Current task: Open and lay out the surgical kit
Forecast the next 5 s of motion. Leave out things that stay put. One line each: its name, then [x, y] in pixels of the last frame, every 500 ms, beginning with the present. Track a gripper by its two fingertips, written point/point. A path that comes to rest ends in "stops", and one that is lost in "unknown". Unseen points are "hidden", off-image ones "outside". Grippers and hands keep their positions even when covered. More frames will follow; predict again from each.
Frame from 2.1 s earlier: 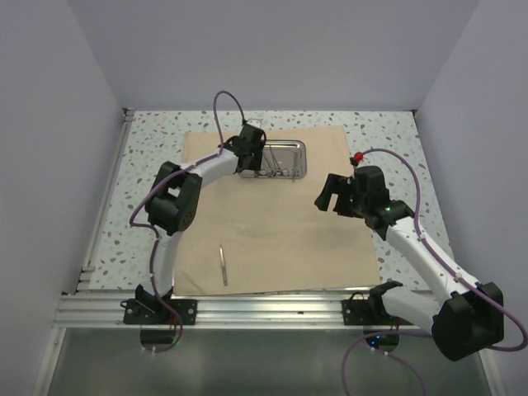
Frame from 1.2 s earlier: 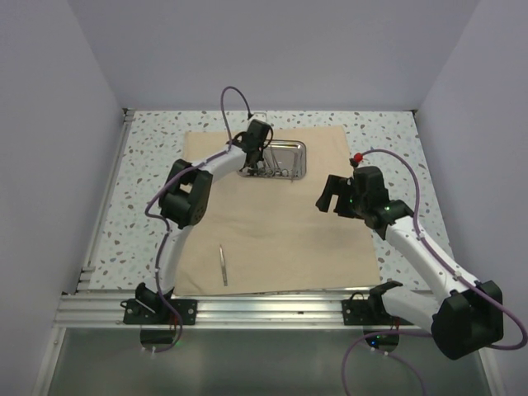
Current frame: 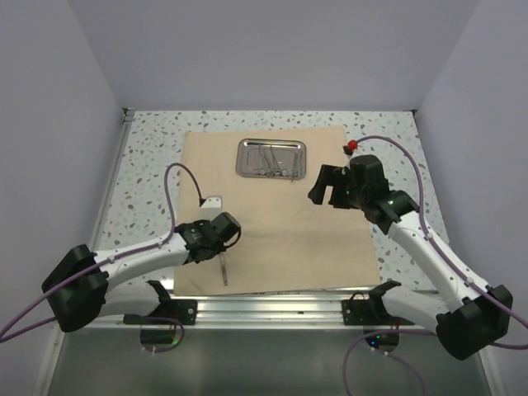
steel tweezers: [223, 266] [224, 266] [226, 265] [227, 263] [227, 263] [227, 263] [227, 263] [227, 263] [227, 261] [227, 255] [227, 255]
slim steel instrument: [262, 160] [262, 160] hidden hidden hidden hidden [262, 168] [251, 205] [247, 249] hidden hidden
robot's left gripper: [213, 242]/[213, 242] [213, 258]/[221, 257] [203, 254]/[225, 252] [195, 238]/[220, 234] [185, 230]/[213, 224] [185, 230]/[213, 224] [187, 231]/[214, 227] [187, 230]/[214, 226] [190, 223]/[220, 219] [188, 191]/[221, 187] [193, 172]/[228, 167]
robot's right gripper: [310, 194]/[335, 197] [296, 187]/[321, 188] [255, 163]/[275, 162] [248, 158]/[261, 158] [248, 164]/[259, 163] [254, 162]/[254, 162] [259, 170]/[259, 170] [246, 207]/[246, 207] [241, 251]/[241, 251] [241, 263]/[241, 263] [223, 260]/[236, 256]

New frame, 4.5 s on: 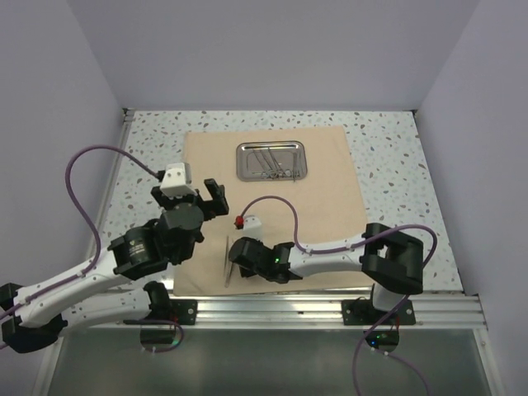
steel scissors: [263, 165] [263, 165] [263, 165] [263, 165] [263, 165] [263, 165] [262, 166] [261, 167] [258, 167] [254, 167] [251, 163]
robot's left gripper: [189, 190]/[222, 186] [193, 170]/[227, 165] [218, 137]/[252, 133] [243, 135]/[269, 135] [245, 147]/[264, 146] [252, 151]/[264, 150] [251, 154]/[261, 153] [248, 160]/[257, 159] [246, 162]/[253, 161] [249, 154]/[249, 154] [253, 148]/[253, 148]
robot's right gripper: [241, 263]/[241, 263] [220, 260]/[238, 255] [253, 245]/[282, 238] [298, 225]/[329, 221] [304, 221]/[334, 218] [306, 221]/[336, 218] [309, 220]/[339, 217] [308, 220]/[338, 218] [304, 222]/[333, 219] stops

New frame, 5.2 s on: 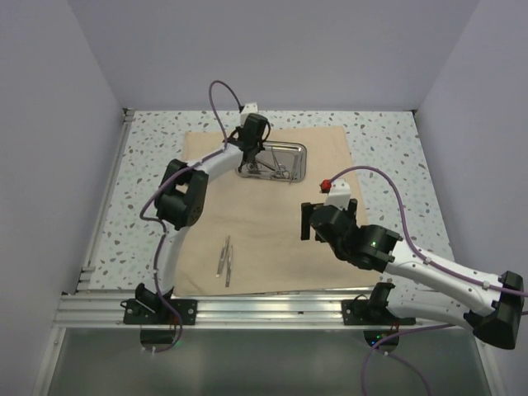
steel scissors: [251, 160] [261, 170] [271, 237] [263, 254] stops
robot's left gripper: [253, 144]/[253, 144] [263, 157]/[263, 157] [276, 223]/[276, 223] [254, 243]/[266, 243] [229, 226]/[256, 222] [191, 237]/[218, 232] stops
robot's right gripper: [304, 221]/[334, 218] [308, 214]/[338, 211] [312, 213]/[342, 209] [313, 213]/[343, 210] [273, 194]/[302, 190] [251, 162]/[276, 158] [252, 158]/[274, 154] [268, 156]/[288, 153] [277, 155]/[277, 155] [278, 153]/[278, 153] [284, 141]/[284, 141]

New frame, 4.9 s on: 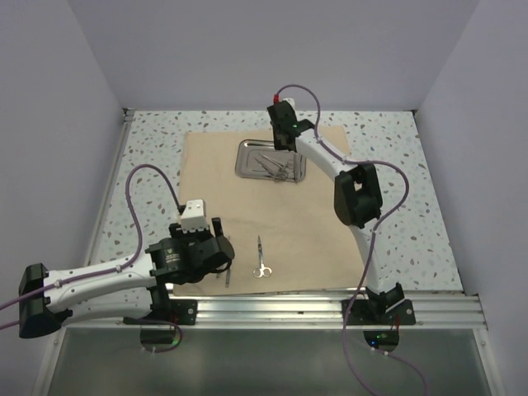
robot's right gripper: [284, 145]/[284, 145] [283, 132]/[289, 131] [270, 159]/[286, 155] [266, 169]/[280, 165] [269, 168]/[274, 167] [269, 164]/[269, 164] [272, 163]/[272, 163] [271, 169]/[281, 166] [267, 173]/[276, 170] [268, 174]/[275, 172] [269, 170]/[269, 170]

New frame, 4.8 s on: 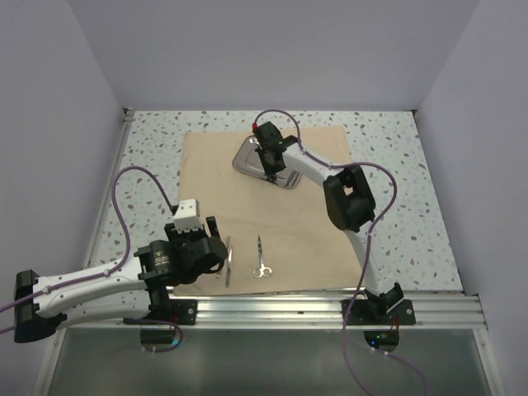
robot's right gripper: [271, 173]/[272, 172] [266, 169]/[268, 169] [253, 161]/[261, 158] [249, 164]/[258, 160] [250, 164]/[252, 163] [252, 163]/[254, 162] [260, 162]/[261, 161] [259, 160]/[269, 155] [263, 169]/[273, 164] [266, 171]/[271, 169] [267, 168]/[269, 167]

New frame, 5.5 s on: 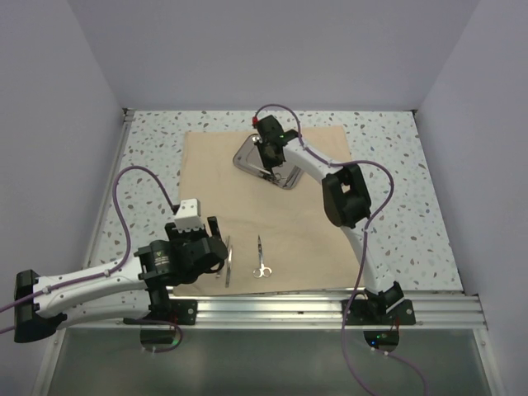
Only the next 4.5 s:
steel scissors: [266, 172] [277, 171] [278, 194] [272, 235] [264, 244] [274, 253] stops
robot's left gripper: [191, 235]/[217, 232] [191, 235]/[217, 232] [191, 235]/[217, 232] [191, 234]/[217, 231] [191, 235]/[216, 232] [191, 236]/[217, 233] [216, 205]/[248, 203] [247, 137]/[274, 132] [260, 139]/[281, 132] [260, 151]/[278, 144]
robot's right gripper: [270, 168]/[271, 167] [281, 169]/[282, 168] [283, 166]/[285, 166] [269, 230]/[271, 229] [261, 244]/[263, 243] [268, 253]/[279, 250] [270, 241]/[296, 233] [291, 222]/[320, 214] [307, 215]/[337, 209] [302, 225]/[331, 218]

